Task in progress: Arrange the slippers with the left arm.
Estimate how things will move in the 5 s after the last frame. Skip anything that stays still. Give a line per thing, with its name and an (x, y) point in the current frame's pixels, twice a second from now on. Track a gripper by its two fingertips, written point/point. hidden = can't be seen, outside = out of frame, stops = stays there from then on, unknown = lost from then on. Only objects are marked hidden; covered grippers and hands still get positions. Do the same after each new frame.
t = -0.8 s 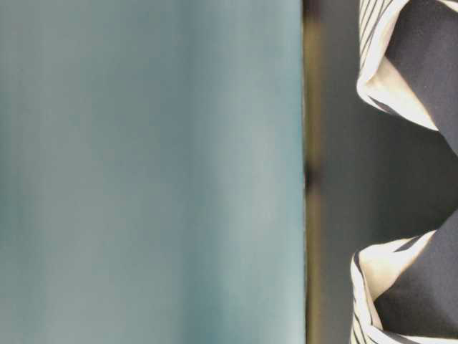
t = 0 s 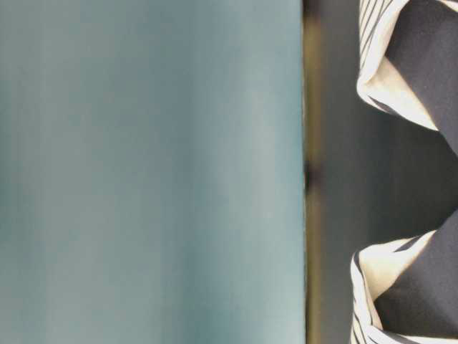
striped slipper with navy insole: (409, 292) (409, 292) (408, 291) (406, 287) (379, 283) (328, 274) (372, 267) (407, 264) (406, 261) (404, 260) (402, 260)
black robot gripper: outside outside (352, 294)/(337, 311) (376, 305)/(371, 317) (364, 295)/(364, 303) (312, 258)/(311, 265) (358, 247)/(357, 255) (393, 243)/(394, 250) (387, 242)/(389, 249) (358, 224)/(358, 231) (294, 176)/(291, 181)

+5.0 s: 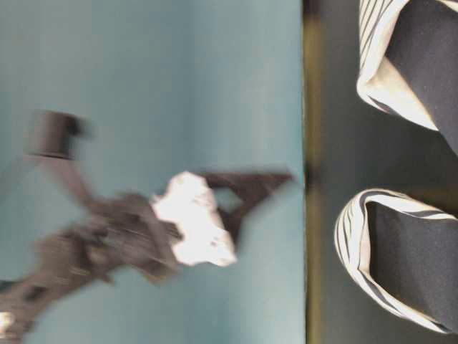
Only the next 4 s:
striped slipper with navy insole: (414, 59) (414, 59) (414, 50) (376, 51) (323, 95) (327, 119) (355, 123) (378, 126) (402, 130)
black robot gripper: (293, 175)/(290, 180) (343, 76)/(375, 88) (388, 2)/(417, 13) (359, 16)/(361, 25) (306, 72)/(306, 81) (315, 99)/(316, 107) (332, 98)/(331, 107) (337, 94)/(332, 107) (342, 91)/(333, 107)

